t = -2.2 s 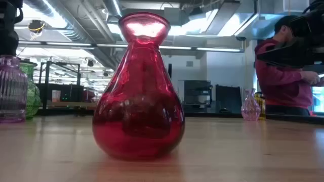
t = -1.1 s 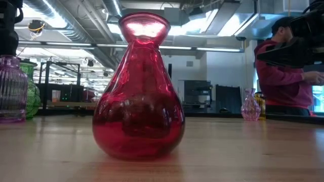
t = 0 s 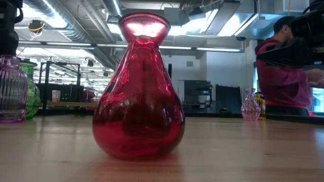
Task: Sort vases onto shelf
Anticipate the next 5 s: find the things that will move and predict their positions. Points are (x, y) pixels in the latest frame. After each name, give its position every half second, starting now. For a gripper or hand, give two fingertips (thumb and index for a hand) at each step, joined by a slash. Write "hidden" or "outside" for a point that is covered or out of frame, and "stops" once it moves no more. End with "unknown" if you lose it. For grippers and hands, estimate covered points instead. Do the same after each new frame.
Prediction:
hand on the left: (322, 72)/(323, 77) (311, 77)/(312, 82) (299, 82)/(301, 87) (277, 87)/(276, 91) (238, 86)/(238, 90) outside outside outside outside (35, 71)/(33, 76) outside
hand on the right: outside outside (305, 86)/(303, 91) (284, 86)/(283, 90) (244, 86)/(243, 90) outside outside outside outside outside outside
robot's left gripper: outside outside outside outside (85, 24)/(85, 24) (83, 13)/(83, 13) (81, 8)/(81, 8) stops
robot's right gripper: (260, 58)/(259, 59) (260, 58)/(259, 59) (260, 58)/(259, 59) (255, 38)/(254, 39) (252, 33)/(251, 34) (234, 35)/(233, 36) (188, 36)/(188, 37) (158, 49)/(160, 52) (149, 47)/(152, 52) (149, 47)/(151, 52) (151, 73)/(154, 75)

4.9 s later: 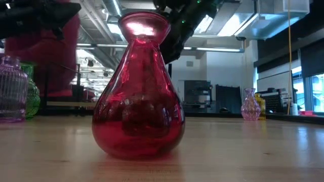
robot's right gripper: (149, 70)/(152, 72) (157, 94)/(159, 95) (158, 95)/(159, 95) (148, 77)/(148, 77) (138, 47)/(138, 47) (146, 40)/(146, 40) (155, 50)/(155, 50) (155, 67)/(155, 67) (155, 78)/(155, 78) (154, 82)/(154, 82) (155, 83)/(155, 83)

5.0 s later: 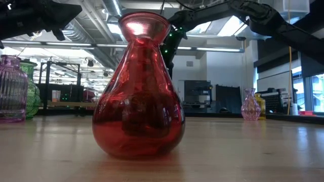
robot's left gripper: (82, 8)/(82, 8) (82, 8)/(82, 8) (82, 8)/(82, 8) (82, 8)/(82, 8) (82, 7)/(82, 7) (90, 16)/(90, 16) (99, 20)/(99, 20) stops
robot's right gripper: (155, 83)/(155, 83) (155, 86)/(155, 86) (155, 86)/(156, 86) (150, 69)/(152, 69) (144, 32)/(145, 33) (152, 23)/(151, 26) (181, 6)/(180, 10) (209, 8)/(210, 10) (236, 51)/(238, 52) (243, 76)/(246, 76) (243, 84)/(247, 84)

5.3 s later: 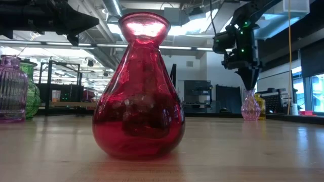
small pink glass vase: (251, 105) (251, 105) (251, 105) (236, 98) (222, 91) (205, 75) (178, 54) (153, 39) hidden hidden hidden
robot's right gripper: (249, 90)/(252, 89) (247, 90)/(250, 90) (249, 95)/(251, 94) (243, 91)/(243, 91) (225, 77)/(225, 77) (212, 59)/(212, 59) (190, 38)/(189, 38) (158, 23)/(158, 23) (156, 48)/(156, 48) (159, 68)/(159, 68) (162, 74)/(162, 74)

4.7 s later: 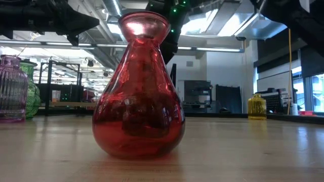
robot's left gripper: (100, 23)/(100, 23) (100, 23)/(100, 23) (100, 23)/(100, 23) (100, 23)/(100, 23) (100, 23)/(100, 23) (100, 23)/(100, 23) (99, 21)/(99, 21) (106, 27)/(106, 27) outside (77, 9)/outside (7, 39)/(1, 31)
robot's right gripper: (160, 69)/(160, 69) (162, 77)/(162, 77) (162, 79)/(162, 79) (161, 79)/(161, 78) (157, 78)/(157, 76) (151, 65)/(152, 63) (145, 41)/(145, 42) (157, 56)/(155, 57) (181, 44)/(179, 45) (190, 48)/(186, 50) (188, 47)/(185, 49)

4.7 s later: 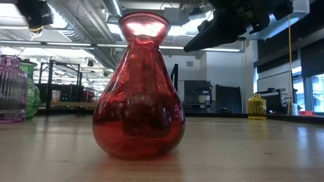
purple ribbed glass vase: (9, 89) (9, 89) (9, 89) (6, 89) (6, 89) (25, 70) (86, 50) hidden hidden hidden hidden
robot's left gripper: (41, 24)/(36, 14) (9, 48)/(3, 43) (13, 55)/(4, 52) (6, 62)/outside (3, 63)/(1, 62) (24, 40)/(23, 39) (83, 22)/(82, 21) (126, 32)/(126, 31) (150, 55)/(150, 55) (155, 66)/(155, 66) (156, 66)/(156, 66)
robot's right gripper: (189, 48)/(185, 49) (188, 47)/(185, 49) (188, 48)/(185, 50) (188, 48)/(185, 50) (188, 48)/(184, 49) (188, 48)/(185, 50) (195, 57)/(191, 58) (205, 73)/(200, 73) (205, 82)/(201, 81) stops

